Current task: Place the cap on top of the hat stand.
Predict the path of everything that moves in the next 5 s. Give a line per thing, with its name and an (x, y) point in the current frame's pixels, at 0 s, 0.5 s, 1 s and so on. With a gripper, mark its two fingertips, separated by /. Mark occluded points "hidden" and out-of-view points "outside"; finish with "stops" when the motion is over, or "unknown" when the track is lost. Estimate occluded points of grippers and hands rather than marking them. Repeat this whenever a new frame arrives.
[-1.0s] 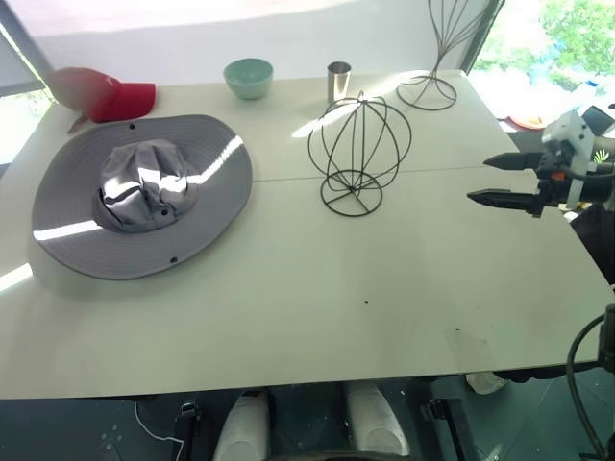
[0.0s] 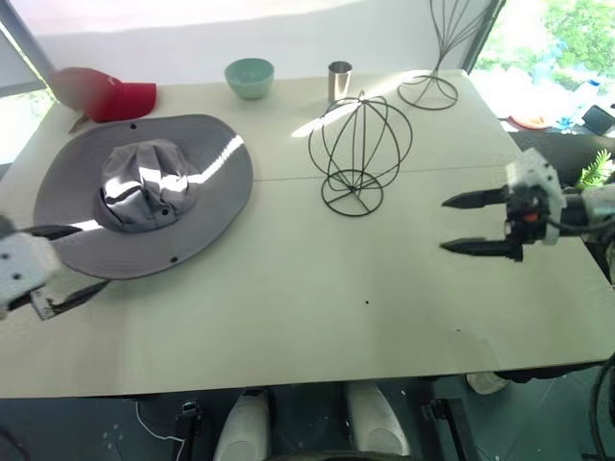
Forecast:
gray wide-brim hat: (142, 194) (150, 190) (156, 179) (161, 149) (263, 72) (397, 46) (413, 107) (421, 141) (421, 148) (423, 143) (424, 156)
left gripper: (84, 229)/(111, 280) (143, 214)/(154, 247) (175, 197)/(178, 204) (176, 147)/(181, 152) (281, 37)/(286, 41) (392, 49)/(395, 55) (372, 140)/(372, 145) (355, 188)/(352, 192) (344, 197)/(341, 201) (363, 182)/(360, 186) (358, 206)/(355, 208)
right gripper: (439, 245)/(441, 205) (427, 256)/(431, 208) (423, 249)/(433, 198) (456, 196)/(481, 155) (501, 176)/(537, 141) (542, 178)/(585, 147) (544, 182)/(587, 154) (542, 185)/(586, 159) (535, 201)/(579, 177) (544, 206)/(590, 179) (539, 204)/(585, 178)

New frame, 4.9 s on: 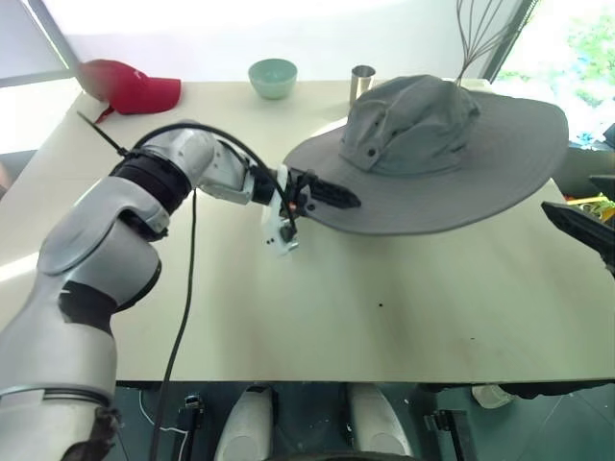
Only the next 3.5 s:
gray wide-brim hat: (423, 155) (430, 163) (420, 163) (411, 163) (412, 162) (405, 167) (397, 172) (398, 170)
left gripper: (361, 204)/(358, 206) (346, 213)/(343, 216) (297, 188)/(289, 227) (233, 193)/(230, 168) (227, 197)/(226, 153) (234, 193)/(232, 147) (238, 188)/(234, 141) (239, 187)/(235, 141)
right gripper: (541, 204)/(587, 178) (533, 207)/(578, 180) (558, 233)/(603, 196) (530, 249)/(553, 187) (483, 243)/(488, 187) (468, 228)/(468, 198) (464, 215)/(462, 205) (473, 229)/(478, 183)

